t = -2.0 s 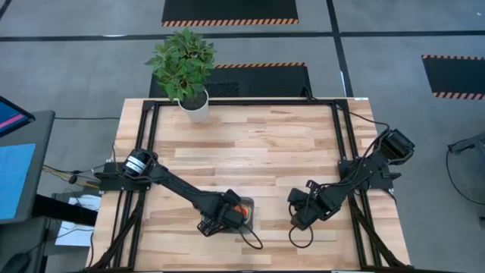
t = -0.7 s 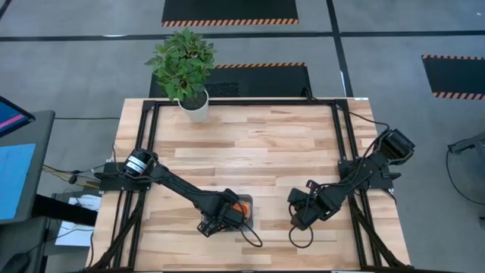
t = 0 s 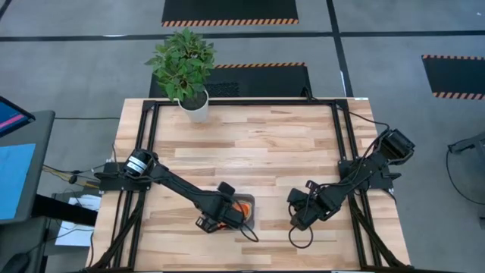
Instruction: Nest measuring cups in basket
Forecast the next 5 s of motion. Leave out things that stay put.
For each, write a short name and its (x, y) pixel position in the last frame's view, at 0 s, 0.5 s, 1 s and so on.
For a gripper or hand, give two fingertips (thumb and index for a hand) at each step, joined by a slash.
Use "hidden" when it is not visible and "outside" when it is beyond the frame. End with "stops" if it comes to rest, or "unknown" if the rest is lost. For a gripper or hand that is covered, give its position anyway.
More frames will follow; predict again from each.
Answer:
robot's left gripper: (218, 205)/(216, 207) (217, 200)/(212, 208) (215, 201)/(210, 209) (215, 201)/(210, 208) (216, 196)/(211, 202) (217, 199)/(212, 205) (216, 200)/(215, 200) (215, 197)/(215, 197) (214, 200)/(213, 204) (210, 199)/(209, 207) (212, 205)/(212, 213)

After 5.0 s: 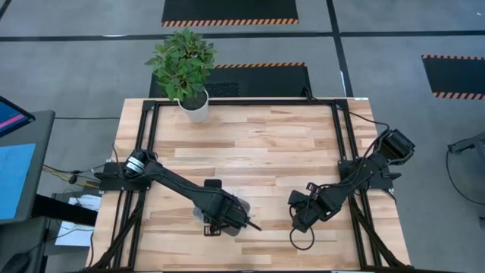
gray plastic basket: (222, 210) (222, 210) (222, 210) (222, 210) (223, 210) (227, 210) (230, 210) (234, 210) (239, 210) stops
orange-topped stack of measuring cups: (225, 215) (225, 215) (225, 215) (225, 215) (226, 215) (230, 215) (233, 214) (237, 213) (242, 212) stops
dark blue measuring cup: hidden (216, 209) (216, 209) (216, 209) (217, 209) (219, 209) (222, 209) (226, 210) (229, 212) stops
robot's left gripper: (212, 205)/(212, 213) (207, 216)/(207, 224) (183, 208)/(184, 214) (178, 204)/(178, 205) (186, 207)/(186, 207) (201, 213)/(201, 213) (201, 214)/(201, 214) (204, 204)/(204, 204) (214, 212)/(214, 212) (188, 193)/(188, 193) (183, 157)/(183, 157)
robot's right gripper: (298, 210)/(299, 208) (296, 211)/(297, 209) (273, 213)/(274, 211) (251, 205)/(251, 205) (243, 214)/(243, 213) (248, 212)/(248, 211) (249, 207)/(249, 207) (264, 220)/(264, 219) (275, 218)/(275, 217) (262, 201)/(262, 200) (242, 154)/(242, 153)

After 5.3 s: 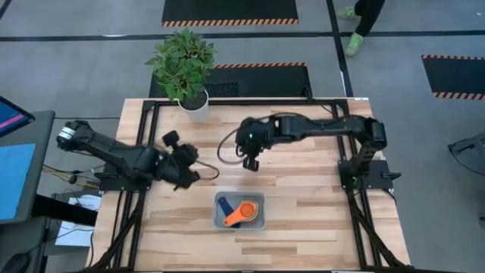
hand on the left: outside outside outside (409, 39)/(404, 42) (408, 67)/(402, 71) (440, 116)/(433, 118) (444, 186)/(436, 187) (447, 242)/(438, 243) outside outside outside
hand on the right: outside outside (430, 6)/(430, 11) (461, 34)/(461, 39) outside outside outside outside outside outside outside
robot's left gripper: (197, 149)/(197, 149) (207, 151)/(207, 151) (194, 147)/(194, 147) stops
robot's right gripper: (239, 152)/(240, 151) (239, 165)/(239, 164) (223, 189)/(223, 189) (225, 205)/(225, 204) (234, 211)/(234, 210) (238, 212)/(238, 210) (241, 213)/(239, 206) (241, 212)/(237, 202) (239, 211)/(236, 202) (237, 211)/(235, 203) (239, 208)/(240, 201)

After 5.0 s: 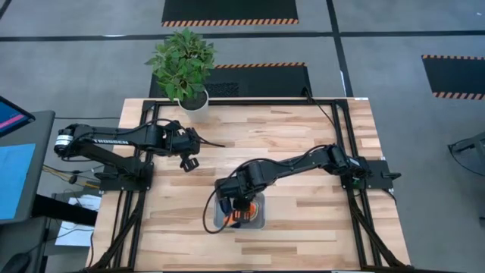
orange-topped stack of measuring cups: (242, 212) (242, 212) (242, 212) (242, 213) (242, 213) (241, 213) (238, 214) (238, 214) (241, 213) (240, 207) (240, 181)
robot's right gripper: (239, 208)/(240, 201) (250, 202)/(252, 196) (247, 213)/(250, 200) (249, 210)/(253, 198) (247, 212)/(251, 200) (247, 209)/(250, 201) (245, 206)/(246, 203) (247, 206)/(248, 204) (251, 205)/(252, 203) (250, 205)/(250, 203) (252, 178)/(253, 176)

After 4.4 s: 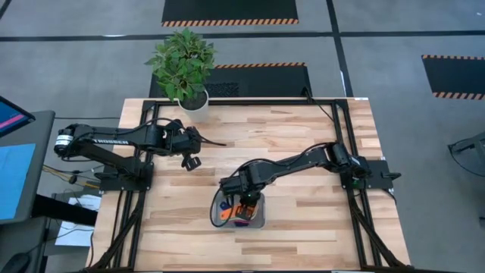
orange-topped stack of measuring cups: (239, 212) (240, 186) (237, 165) (236, 167) (236, 170) (237, 173) (240, 176) stops
robot's left gripper: (195, 144)/(195, 144) (195, 144)/(195, 144) (194, 144)/(194, 144) (192, 144)/(192, 144) (183, 148)/(183, 148) (181, 150)/(181, 150) (181, 150)/(181, 150) (181, 150)/(181, 150) (181, 149)/(181, 149) (183, 149)/(183, 149) (224, 180)/(224, 180)
robot's right gripper: (249, 205)/(249, 203) (251, 187)/(252, 185) (245, 159)/(246, 157) (245, 162)/(246, 161) (246, 168)/(246, 167) (246, 169)/(248, 166) (247, 172)/(249, 168) (246, 174)/(252, 167) (242, 182)/(248, 177) (252, 224)/(255, 217) (288, 170)/(290, 165)

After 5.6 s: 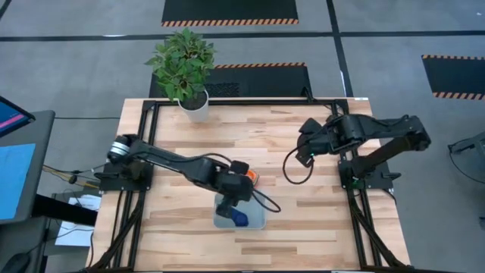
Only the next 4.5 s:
robot's left gripper: (244, 190)/(242, 198) (238, 199)/(234, 206) (228, 205)/(223, 211) (230, 206)/(223, 215) (232, 208)/(225, 217) (234, 209)/(227, 218) (234, 210)/(229, 217) (232, 212)/(231, 213) (243, 206)/(237, 215) (249, 211)/(242, 220)
robot's right gripper: (307, 142)/(310, 138) (305, 150)/(308, 146) (303, 163)/(305, 159) (307, 168)/(309, 164) stops

